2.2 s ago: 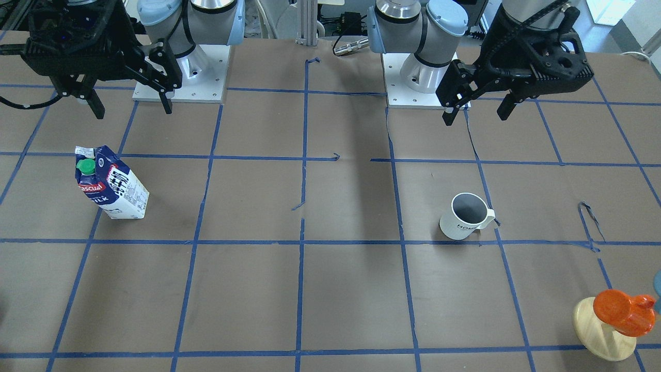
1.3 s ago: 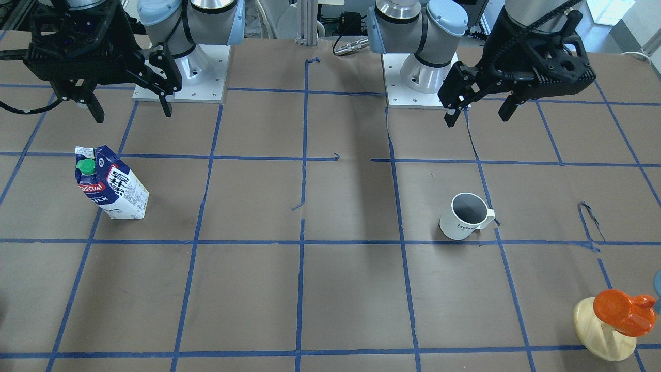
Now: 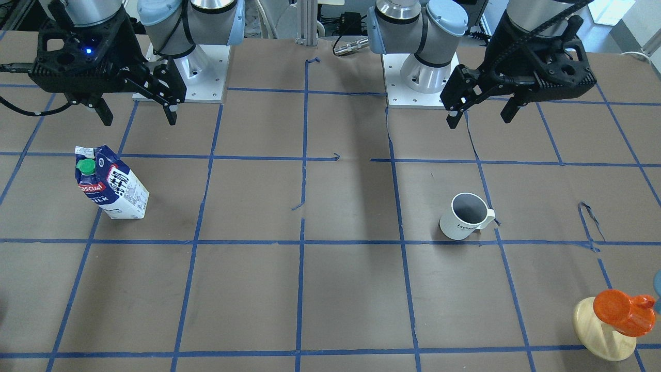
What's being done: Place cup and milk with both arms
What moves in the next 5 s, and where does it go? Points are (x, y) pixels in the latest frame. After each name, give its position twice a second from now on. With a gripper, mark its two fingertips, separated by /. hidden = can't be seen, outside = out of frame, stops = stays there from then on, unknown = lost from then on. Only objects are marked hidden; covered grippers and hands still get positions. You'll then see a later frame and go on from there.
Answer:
white mug: (466, 216) (466, 216) (466, 216) (466, 216) (464, 216) (462, 216) (443, 214) (410, 211) (369, 202) (326, 181) (304, 169)
robot's left gripper: (501, 121)/(452, 126) (490, 174)/(444, 175) (486, 219)/(447, 215) (487, 221)/(449, 218) (479, 217)/(441, 217) (463, 209)/(432, 210) (448, 212)/(444, 212) (431, 212)/(429, 212) (354, 195)/(352, 195) (301, 168)/(300, 168) (291, 165)/(287, 167)

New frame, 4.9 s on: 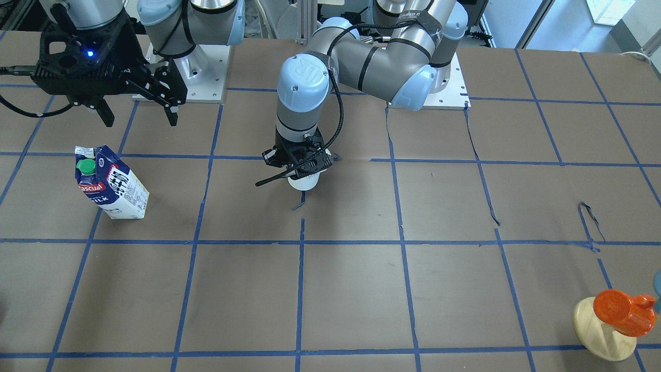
blue and white milk carton: (112, 184) (112, 184) (112, 184) (112, 184) (112, 184) (112, 184) (113, 184) (117, 183) (136, 182) (203, 178) (251, 172)
robot's left gripper: (290, 165)/(288, 166) (301, 161)/(278, 169) (333, 161)/(293, 169) (416, 141)/(370, 140) (477, 127)/(426, 125) (482, 121)/(431, 118) stops
robot's right gripper: (173, 122)/(115, 122) (172, 121)/(115, 121) (175, 120)/(117, 121) (150, 133)/(93, 131) (103, 166)/(54, 164) (117, 178)/(74, 181) (123, 174)/(85, 178) (108, 171)/(92, 173) (126, 168)/(113, 170) (209, 163)/(196, 163) (255, 159)/(244, 159)

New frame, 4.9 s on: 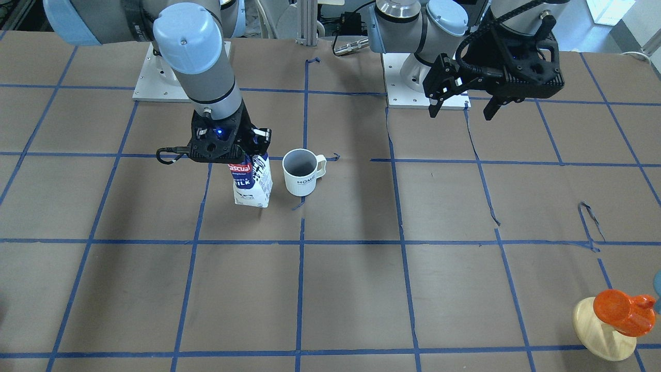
blue and white milk carton: (250, 173) (257, 171) (261, 168) (262, 165) stops
robot's right gripper: (249, 159)/(238, 159) (262, 161)/(250, 162) (262, 158)/(251, 159) (265, 155)/(254, 155) (267, 152)/(253, 152) (272, 154)/(231, 156) (191, 157)/(140, 158) (165, 123)/(105, 127) (166, 118)/(105, 121) (164, 114)/(102, 117) (167, 110)/(105, 114)

